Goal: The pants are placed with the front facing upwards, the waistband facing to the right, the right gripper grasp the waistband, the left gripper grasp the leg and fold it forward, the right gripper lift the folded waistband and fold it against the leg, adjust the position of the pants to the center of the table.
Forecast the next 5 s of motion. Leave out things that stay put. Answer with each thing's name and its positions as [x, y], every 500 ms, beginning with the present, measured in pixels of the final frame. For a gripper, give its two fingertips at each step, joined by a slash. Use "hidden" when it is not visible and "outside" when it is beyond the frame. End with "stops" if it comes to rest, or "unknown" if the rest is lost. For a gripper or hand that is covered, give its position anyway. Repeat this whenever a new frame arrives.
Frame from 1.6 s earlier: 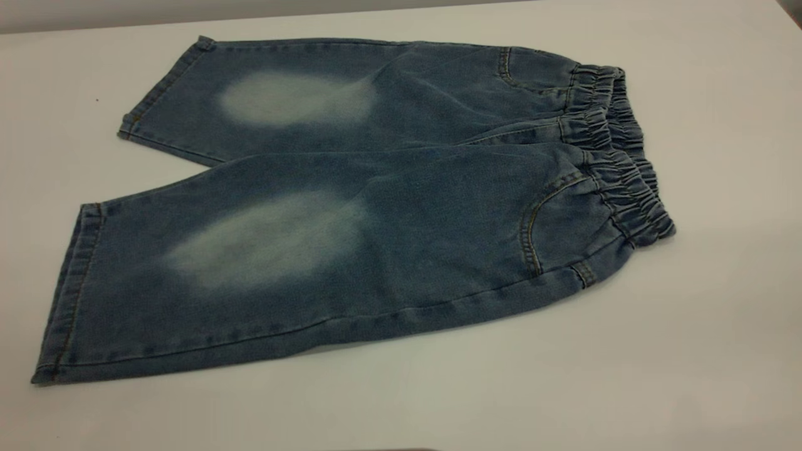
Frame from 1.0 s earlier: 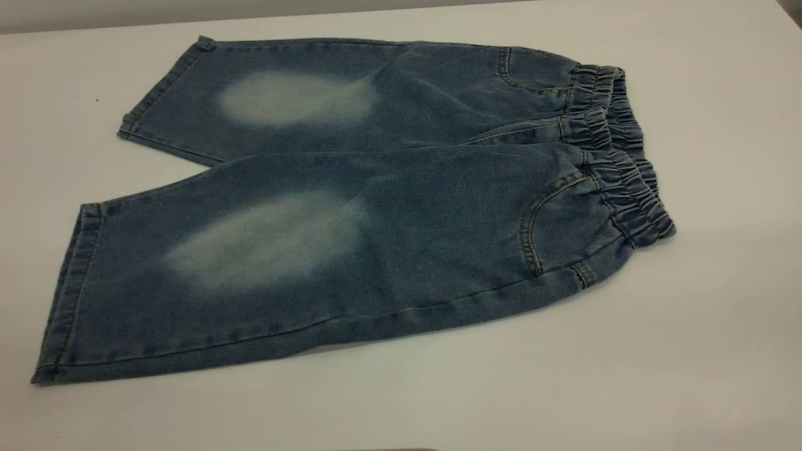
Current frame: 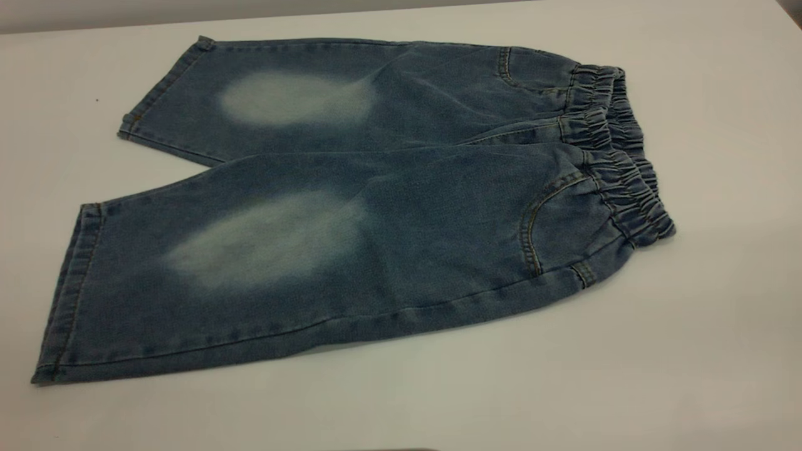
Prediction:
robot's right gripper: outside outside outside outside outside [629, 137]/[682, 175] [589, 199]/[636, 232] [640, 196]/[682, 231] [612, 196]/[648, 232] [584, 177]/[610, 214] [582, 151]/[602, 188]

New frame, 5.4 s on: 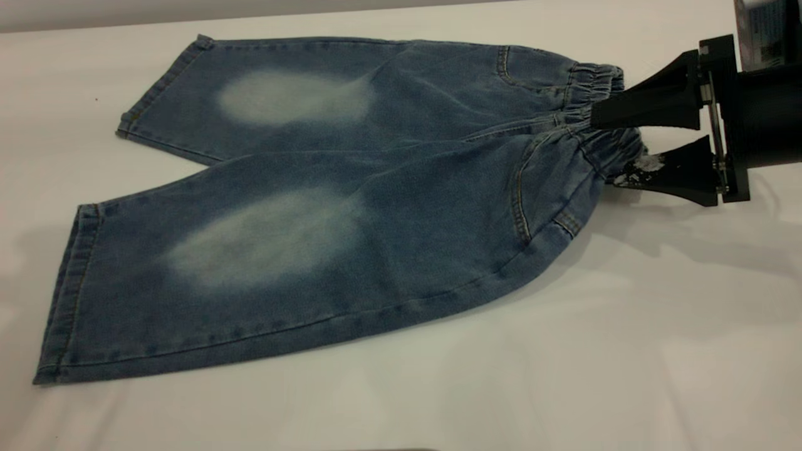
blue denim pants: [341, 189] [342, 191] [342, 192] [342, 192] [342, 192] [342, 192] [340, 182] [332, 149] [349, 141] [401, 127] [424, 118]
robot's left gripper: outside outside outside/[15, 108] outside/[50, 270] [22, 333]/[94, 327] [45, 353]/[103, 349] [75, 323]/[80, 322] outside outside [136, 22]/[141, 22] [227, 9]/[231, 10]
robot's right gripper: [599, 119]/[612, 160] [619, 182]/[632, 200] [625, 191]/[627, 193] [624, 192]/[626, 194] [624, 192]/[626, 195] [624, 192]/[626, 195] [625, 190]/[627, 193] [651, 103]/[653, 106] [669, 97]/[671, 100] [697, 59]/[699, 61] [676, 51]/[679, 53]

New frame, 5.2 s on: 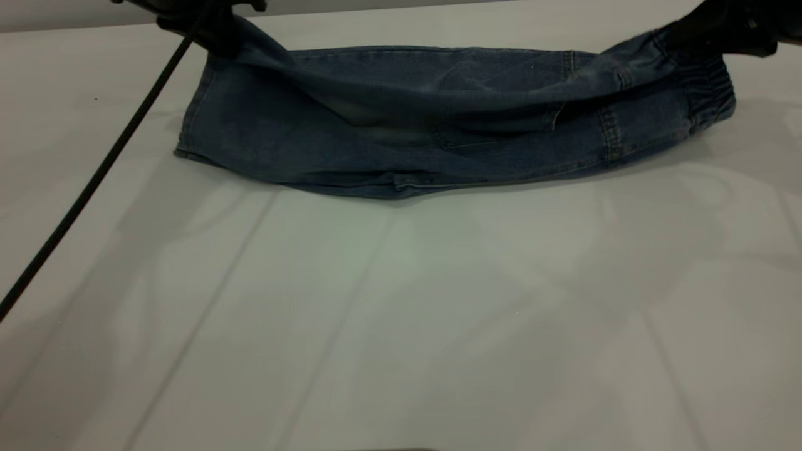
blue denim pants: [426, 116] [432, 109] [445, 105] [445, 105] [445, 105] [445, 105] [442, 106] [430, 104] [406, 96] [387, 97] [373, 101]
robot's left gripper: [243, 12]/[247, 12] [265, 4]/[271, 5] outside [224, 0]/[261, 12] [227, 18]/[263, 29] [227, 19]/[263, 30] [267, 19]/[302, 31] [358, 53]/[391, 68] [367, 101]/[400, 115] [342, 40]/[378, 51] [219, 34]/[255, 44]
robot's right gripper: [673, 39]/[675, 41] [671, 32]/[687, 44] [656, 0]/[697, 33] [661, 42]/[698, 88] [672, 98]/[713, 137] [703, 86]/[729, 130] [667, 96]/[681, 123] [662, 72]/[666, 77] outside outside outside

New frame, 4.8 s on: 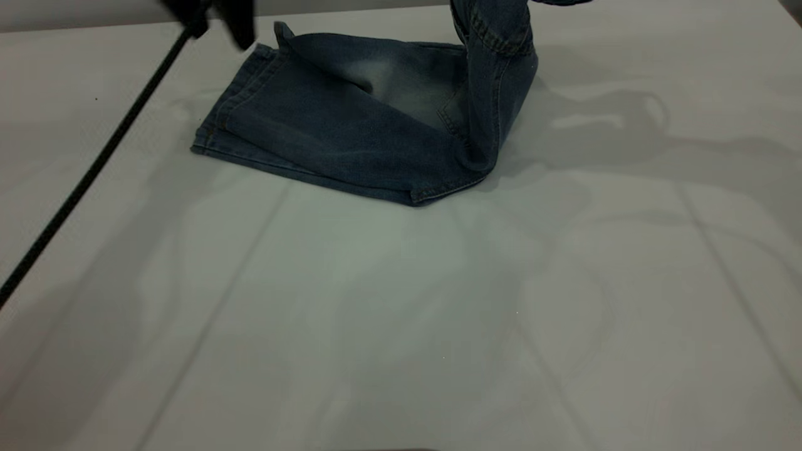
blue denim pants: [380, 99] [357, 106] [344, 105] [336, 112] [328, 120] [317, 118] [317, 118] [317, 118] [336, 121] [347, 120] [347, 120]
robot's left gripper: [222, 5]/[259, 15] [238, 79]/[271, 89] [234, 64]/[268, 73] outside outside outside outside [302, 90]/[313, 112] [345, 95]/[379, 107] [382, 64]/[418, 75] outside
robot's right gripper: outside outside outside outside [248, 25]/[286, 48] outside/[352, 33] [455, 21]/[496, 49] [482, 24]/[522, 53] [485, 23]/[525, 52] [525, 5]/[562, 38] outside/[640, 7]

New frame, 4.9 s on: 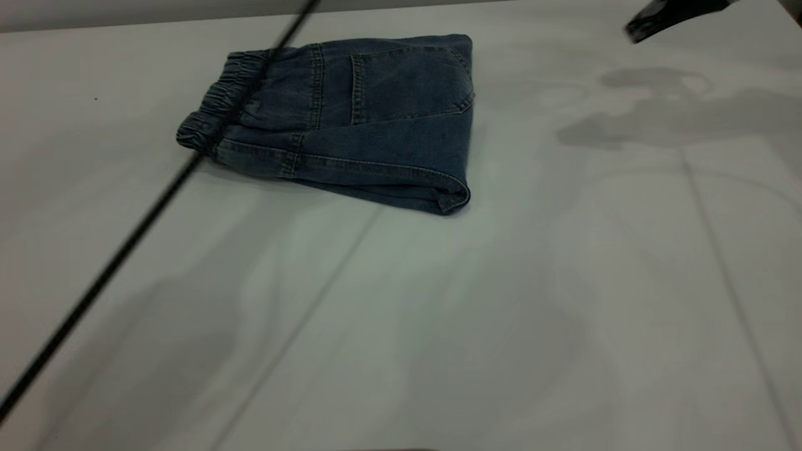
robot's right gripper: outside/[624, 22] outside outside outside outside outside outside outside outside outside outside

